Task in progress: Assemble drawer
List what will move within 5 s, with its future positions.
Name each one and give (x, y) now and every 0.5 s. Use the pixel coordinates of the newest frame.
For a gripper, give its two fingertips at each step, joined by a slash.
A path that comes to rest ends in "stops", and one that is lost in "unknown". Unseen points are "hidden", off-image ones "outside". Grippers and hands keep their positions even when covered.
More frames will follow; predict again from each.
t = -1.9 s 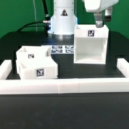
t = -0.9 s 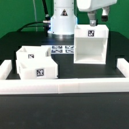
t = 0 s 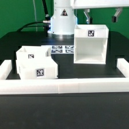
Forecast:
white drawer cabinet: (91, 44) (91, 44) (91, 44) (91, 44) (90, 44) (89, 46) (89, 48) (90, 52) (92, 56) (95, 56) (99, 55)
gripper: (92, 23)/(112, 22) (93, 24)/(113, 24) (96, 28)/(115, 28) (97, 32)/(113, 32) (104, 32)/(106, 32) (105, 32)/(106, 32) (105, 34)/(106, 33) (107, 38)/(108, 38) (111, 42)/(113, 42) (114, 42)/(115, 42) (116, 42)/(117, 42)

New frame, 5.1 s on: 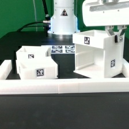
white drawer cabinet: (100, 55) (103, 56) (107, 57) (109, 59) (112, 58) stops
gripper: (116, 42)/(117, 42) (115, 43)/(116, 43) (119, 47)/(120, 47) (119, 50)/(119, 50) (125, 50)/(125, 50) (124, 49)/(128, 51) (113, 34)/outside (102, 26)/(126, 23) (93, 26)/(117, 23) (88, 27)/(111, 23) (62, 30)/(83, 26)

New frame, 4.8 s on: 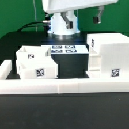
white drawer with knob: (37, 70) (37, 70) (37, 70) (37, 70) (37, 70) (37, 70) (37, 70) (39, 67) (43, 64) (47, 62) (54, 63)
gripper: (72, 28)/(94, 24) (49, 40)/(71, 36) (45, 50)/(66, 45) (41, 57)/(61, 52) (39, 67)/(59, 63) (40, 70)/(59, 66) (46, 69)/(53, 67) (49, 68)/(50, 68) (53, 61)/(54, 60) (55, 60)/(56, 59) (56, 60)/(57, 60)

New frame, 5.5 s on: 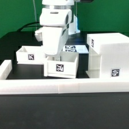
white drawer with knob: (61, 64) (67, 66) (72, 67) (75, 70) (79, 71) (81, 71) (83, 71) (84, 71) (84, 71) (86, 71) (87, 71)
gripper: (56, 61)/(57, 61) (63, 63)/(63, 62) (65, 65)/(65, 64) (66, 66)/(66, 65) (69, 67)/(69, 67) (70, 68)/(70, 67) (72, 68)/(72, 67) (73, 68)/(73, 68) (74, 68)/(73, 68) (76, 68)/(76, 68) (76, 68)/(76, 68)

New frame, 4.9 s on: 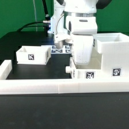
white drawer with knob: (87, 71) (87, 71) (87, 72) (87, 72) (87, 72) (87, 72) (89, 72) (97, 72) (107, 71) (109, 71) (109, 71)
gripper: (76, 68)/(76, 68) (78, 68)/(76, 64) (78, 60)/(75, 53) (61, 63)/(59, 56) (51, 72)/(50, 63) (62, 76)/(60, 67) (70, 77)/(67, 68) (78, 77)/(74, 68) (90, 77)/(85, 68) (88, 77)/(83, 67) (62, 67)/(62, 59)

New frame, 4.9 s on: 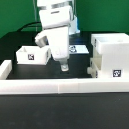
gripper: (65, 70)/(65, 61) (50, 57)/(53, 51) (47, 56)/(53, 50) (32, 52)/(46, 48) (29, 50)/(47, 47) (29, 48)/(48, 46) (31, 49)/(49, 48) (36, 49)/(52, 49) (41, 54)/(58, 53) (40, 57)/(56, 57) (39, 57)/(50, 57)

